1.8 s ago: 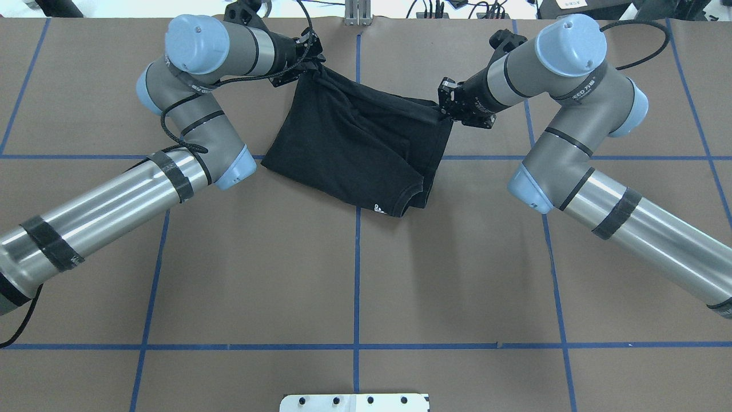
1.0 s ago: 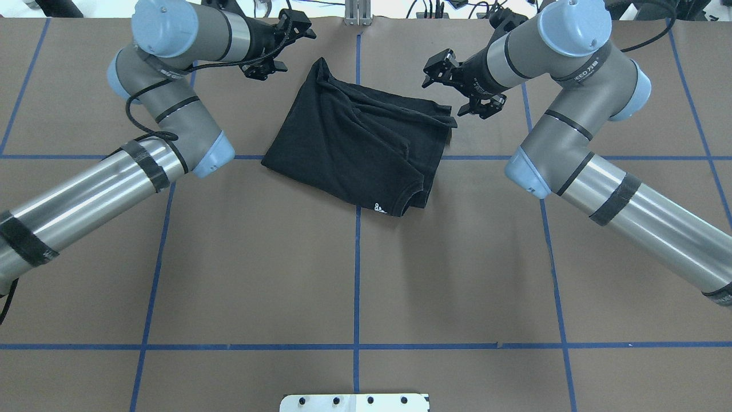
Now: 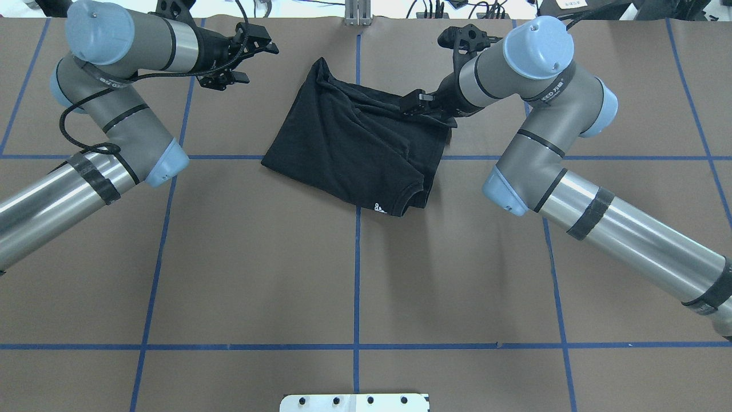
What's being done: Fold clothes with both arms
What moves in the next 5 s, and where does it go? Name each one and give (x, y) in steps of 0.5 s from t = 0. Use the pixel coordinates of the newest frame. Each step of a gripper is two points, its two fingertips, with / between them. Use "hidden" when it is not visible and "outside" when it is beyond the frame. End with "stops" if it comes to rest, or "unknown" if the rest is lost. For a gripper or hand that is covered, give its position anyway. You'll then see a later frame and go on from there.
black folded shirt: (360, 140) (360, 140) (360, 140) (360, 140) (360, 140) (360, 140) (360, 140) (362, 139) (367, 137) (372, 135) (375, 134)
robot's left gripper: (247, 78)/(274, 51) (241, 78)/(269, 52) (234, 80)/(262, 55) (230, 82)/(257, 57) (227, 81)/(255, 56) (228, 81)/(255, 56) (228, 82)/(255, 57) (229, 81)/(256, 56) stops
robot's right gripper: (400, 121)/(437, 119) (400, 132)/(425, 126) (398, 139)/(419, 131) (393, 137)/(413, 130) (394, 140)/(411, 133) (392, 147)/(406, 141) (395, 148)/(407, 143) (403, 144)/(403, 144) (412, 118)/(413, 118) (434, 108)/(434, 108) (435, 105)/(441, 104)

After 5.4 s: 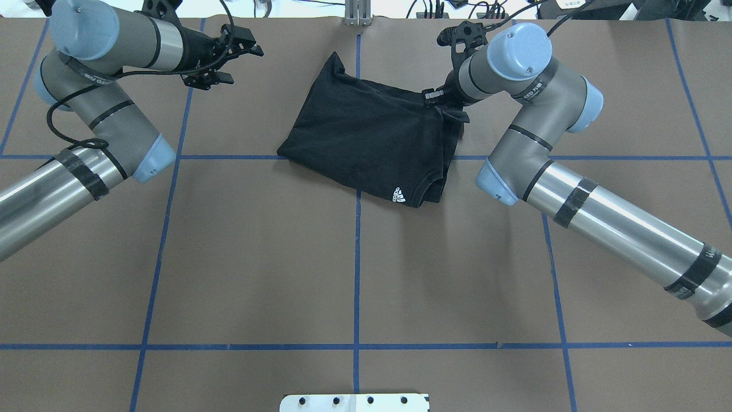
robot's left gripper: (235, 77)/(263, 52) (193, 62)/(223, 44) (93, 43)/(130, 35) outside/(26, 52) outside outside outside outside outside outside outside
robot's right gripper: (428, 97)/(457, 92) (463, 68)/(503, 67) (558, 53)/(604, 48) (630, 83)/(682, 77) (666, 120)/(720, 115) (711, 151)/outside outside outside outside outside outside

